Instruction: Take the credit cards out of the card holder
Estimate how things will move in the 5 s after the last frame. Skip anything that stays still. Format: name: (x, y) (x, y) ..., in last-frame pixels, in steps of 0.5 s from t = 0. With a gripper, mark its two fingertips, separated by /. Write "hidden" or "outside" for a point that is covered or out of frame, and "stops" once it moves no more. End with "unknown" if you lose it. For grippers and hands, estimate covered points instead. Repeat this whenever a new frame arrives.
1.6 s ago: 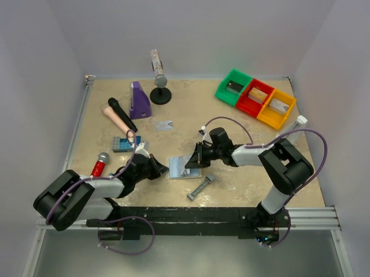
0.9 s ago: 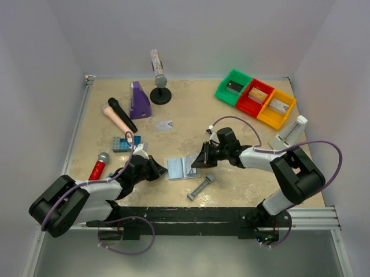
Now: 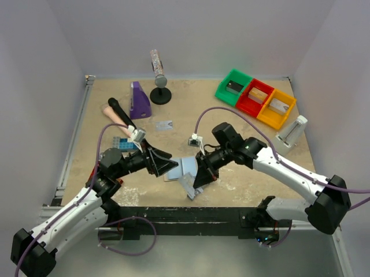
silver credit card: (191, 185) (189, 186) (188, 187) (187, 180) (186, 173) (183, 166) (181, 163) (177, 157) (172, 148) (166, 141) (166, 140)
robot's left gripper: (172, 156)/(178, 162) (181, 170)/(181, 177) (183, 176)/(182, 179) (183, 180)/(183, 180) (179, 171)/(179, 171) (175, 164)/(175, 164) (173, 162)/(173, 162) (174, 165)/(174, 165) (165, 149)/(165, 149) (162, 144)/(162, 144) (163, 139)/(163, 139)
robot's right gripper: (194, 186)/(194, 186) (195, 189)/(195, 189) (191, 188)/(191, 188) (191, 188)/(191, 186) (193, 173)/(197, 167) (188, 167)/(191, 165) (187, 163)/(187, 163) (187, 165)/(187, 165) (196, 160)/(201, 157) (200, 167)/(207, 164) (200, 170)/(207, 168)

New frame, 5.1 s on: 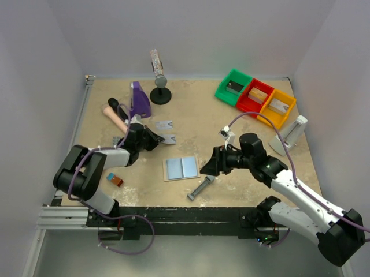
robot's left gripper: (164, 139)/(164, 139) (161, 136)/(161, 135) (161, 137)/(163, 136) (156, 140)/(160, 136) (160, 137)/(167, 134) (153, 169)/(165, 165) (153, 174)/(165, 170) (159, 172)/(170, 169) (166, 168)/(176, 165) (169, 168)/(178, 166) (166, 171)/(175, 169)

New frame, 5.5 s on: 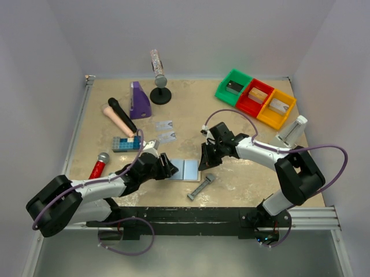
robot's left gripper: (170, 170)/(178, 169) (175, 172)/(182, 171) (182, 171)/(188, 170) (187, 168)/(193, 168) (171, 165)/(179, 164) (164, 161)/(171, 160) (172, 164)/(176, 163) (173, 164)/(177, 163) (171, 168)/(174, 168) stops
robot's right gripper: (200, 169)/(200, 169) (200, 169)/(200, 169) (200, 170)/(200, 170) (200, 170)/(200, 170) (202, 170)/(202, 170) (202, 162)/(207, 161) (191, 168)/(193, 168) (192, 171)/(195, 171) (187, 168)/(193, 169) (182, 164)/(188, 165) (181, 169)/(188, 170)

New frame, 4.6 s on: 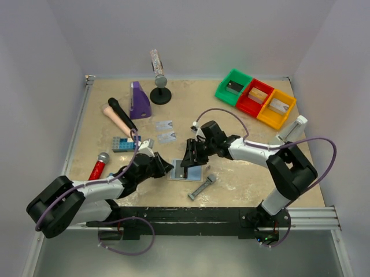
robot's right gripper: (181, 165)/(187, 166) (181, 169)/(188, 170) (179, 168)/(184, 169) (178, 167)/(183, 169) (178, 168)/(182, 169) (177, 168)/(182, 169) (176, 166)/(180, 167) (174, 165)/(178, 166) (174, 167)/(179, 169) stops

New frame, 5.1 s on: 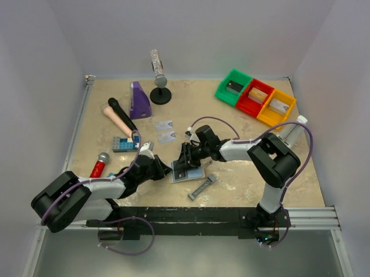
black credit card: (180, 170) (181, 169) (182, 168) (182, 167) (185, 166) (188, 165) (189, 161) (187, 158) (183, 160) (182, 161) (186, 173)
robot's left gripper: (171, 169)/(172, 169) (171, 170)/(171, 170) (170, 170)/(170, 170) (170, 169)/(170, 169) (169, 169)/(169, 169) (166, 170)/(166, 170) (161, 158)/(169, 157) (174, 159)/(179, 160) (179, 159)/(180, 160) (179, 160)/(179, 160) (185, 175)/(185, 175)
robot's right gripper: (174, 170)/(178, 171) (176, 169)/(180, 170) (178, 168)/(180, 168) (179, 167)/(181, 168) (181, 167)/(181, 167) (187, 168)/(187, 168) (191, 161)/(191, 161) (184, 160)/(184, 160) (181, 163)/(181, 163) (181, 164)/(182, 163) (193, 169)/(196, 160)

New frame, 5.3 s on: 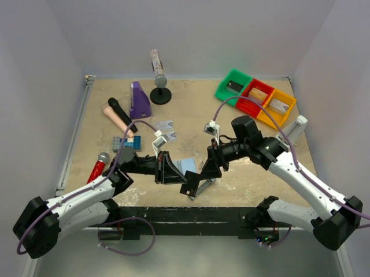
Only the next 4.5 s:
black credit card: (190, 184) (191, 184) (190, 186) (191, 177) (191, 161) (191, 157) (190, 156) (190, 155) (187, 133) (187, 128)
robot's left gripper: (187, 180)/(187, 180) (188, 183)/(188, 183) (189, 182)/(189, 182) (184, 168)/(187, 176) (177, 164)/(180, 168) (179, 159)/(180, 162) (181, 159)/(181, 161) (184, 158)/(184, 158) (180, 136)/(180, 136) (184, 135)/(184, 135)
robot's right gripper: (199, 178)/(202, 170) (199, 179)/(201, 174) (195, 181)/(196, 178) (196, 173)/(196, 173) (198, 157)/(198, 157) (197, 153)/(197, 153) (196, 152)/(196, 152) (196, 153)/(196, 153) (204, 153)/(213, 147) (208, 165)/(221, 160)

